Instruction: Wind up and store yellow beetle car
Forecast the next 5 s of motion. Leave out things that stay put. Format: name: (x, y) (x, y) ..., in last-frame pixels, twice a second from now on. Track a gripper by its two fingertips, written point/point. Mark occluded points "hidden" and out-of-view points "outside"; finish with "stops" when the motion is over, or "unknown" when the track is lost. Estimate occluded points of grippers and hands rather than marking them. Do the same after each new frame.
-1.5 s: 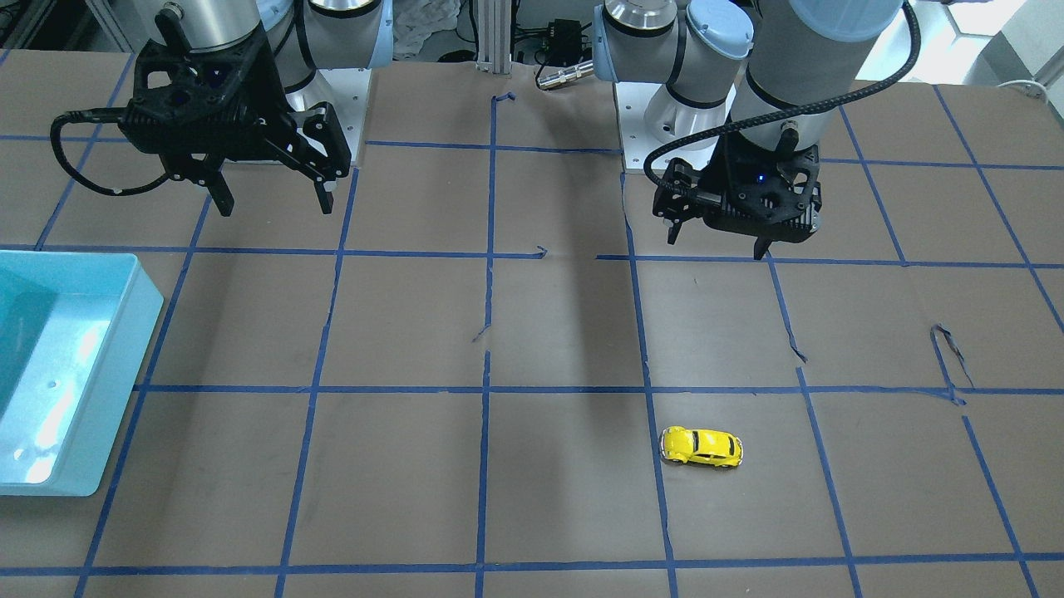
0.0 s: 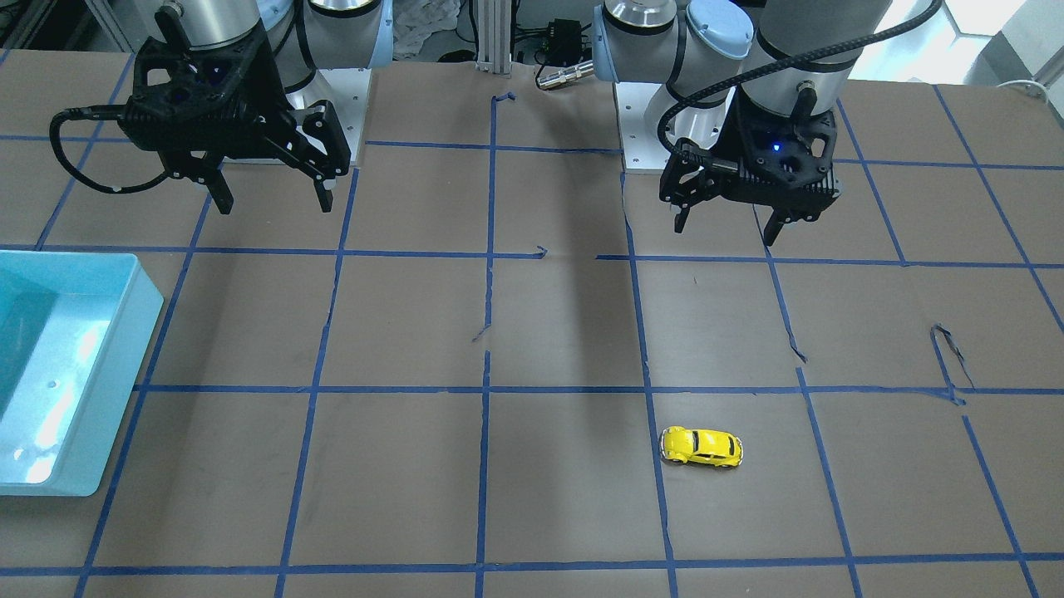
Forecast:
robot's left gripper: (762, 240)/(681, 228) (773, 224)/(692, 214) (774, 220)/(692, 210) (773, 221)/(691, 211) (773, 223)/(691, 212) (771, 230)/(690, 219) (763, 264)/(686, 242) (735, 342)/(673, 303) (720, 389)/(682, 335) (707, 431)/(690, 371) (699, 463)/(692, 401)

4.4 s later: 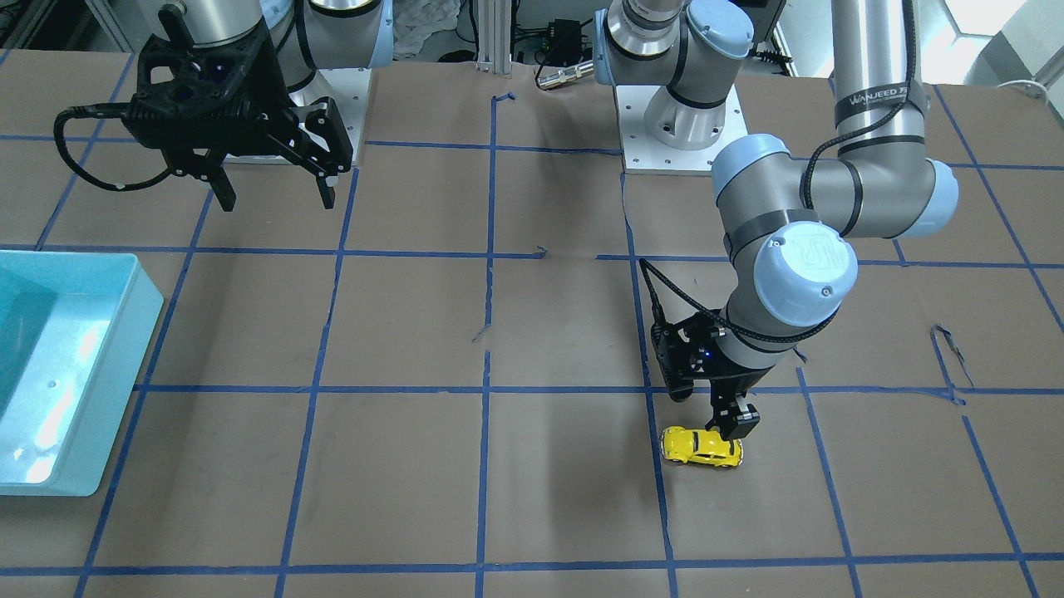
yellow beetle toy car: (702, 447) (702, 447) (702, 447) (702, 447) (702, 447) (702, 446) (702, 445) (709, 442) (724, 437) (743, 433) (761, 429)
robot's left gripper: (710, 424)/(688, 364) (702, 458)/(692, 396) (695, 469)/(691, 407) (696, 477)/(691, 416) (696, 468)/(691, 412) (699, 470)/(694, 415) (704, 465)/(699, 417) (707, 454)/(704, 426) (733, 451)/(729, 422) (768, 446)/(762, 418) (773, 441)/(768, 414)

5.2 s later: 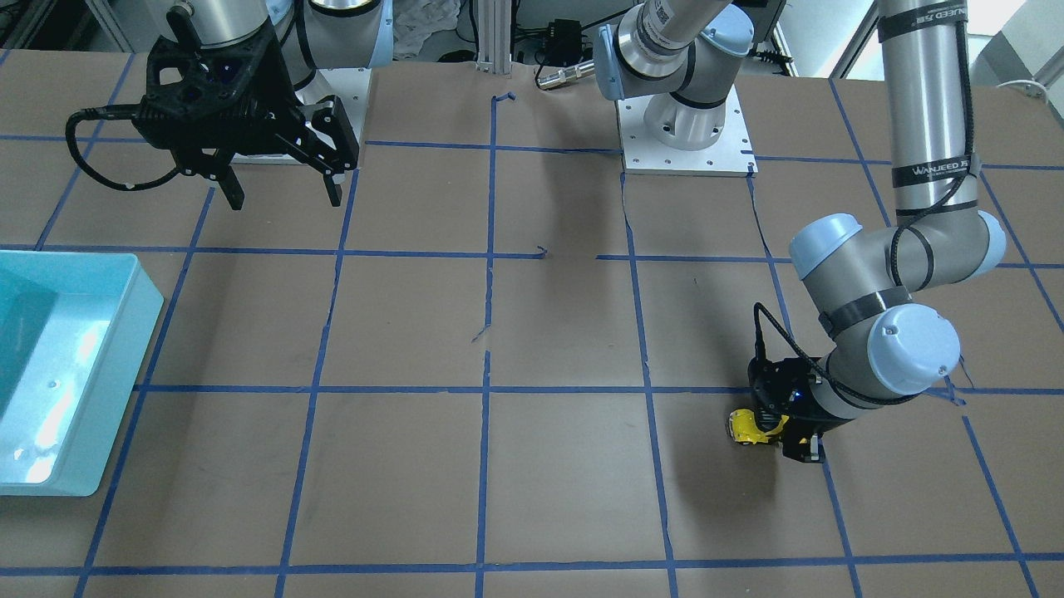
yellow beetle toy car: (768, 427) (777, 425) (797, 425) (819, 423) (838, 418) (850, 413) (793, 408) (735, 402) (657, 395) (541, 385) (472, 379)
robot's left gripper: (772, 440)/(767, 412) (780, 439)/(775, 411) (801, 441)/(797, 413) (820, 437)/(816, 410) (842, 432)/(836, 406) (856, 428)/(850, 402) (862, 435)/(854, 396) (867, 439)/(857, 392) (866, 439)/(856, 392) (855, 437)/(844, 388) (818, 417)/(804, 366)

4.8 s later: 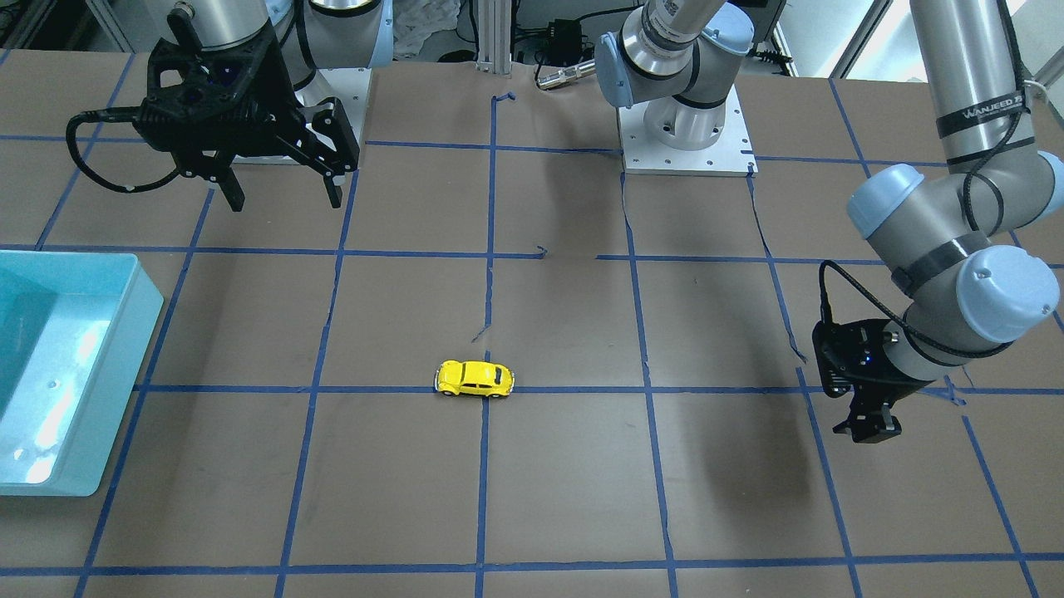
yellow beetle toy car: (474, 379) (470, 379) (467, 379) (464, 379) (464, 379) (464, 379) (453, 377) (409, 370) (365, 364) (254, 366) (112, 361)
robot's left gripper: (836, 428)/(824, 378) (784, 389)/(764, 336) (746, 302)/(706, 251) (723, 258)/(661, 221) (737, 230)/(660, 212) (761, 222)/(677, 216) (770, 230)/(684, 225) stops
robot's right gripper: (334, 197)/(243, 200) (350, 199)/(261, 214) (409, 236)/(347, 279) (469, 296)/(442, 352) (475, 326)/(466, 384) (476, 335)/(470, 390) (473, 350)/(471, 385) (464, 355)/(463, 382) (400, 341)/(393, 370) (273, 343)/(254, 373) (130, 342)/(101, 371)

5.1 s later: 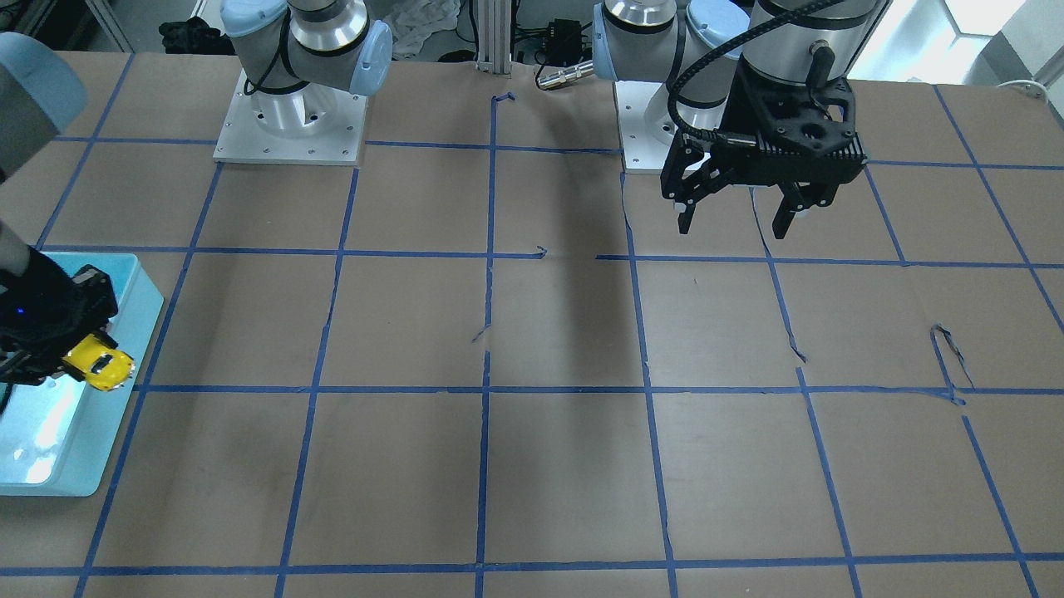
yellow beetle toy car: (91, 359) (64, 351) (37, 344) (29, 351) (25, 363) (28, 366) stops
robot's right gripper: (113, 341)/(84, 369) (50, 331)/(22, 359) (46, 323)/(21, 347) (45, 334)/(19, 357) (38, 346)/(11, 369) (45, 346)/(6, 379) (39, 320)/outside (45, 241)/outside (175, 188)/(77, 225) (295, 175)/(199, 190) (339, 177)/(249, 174)

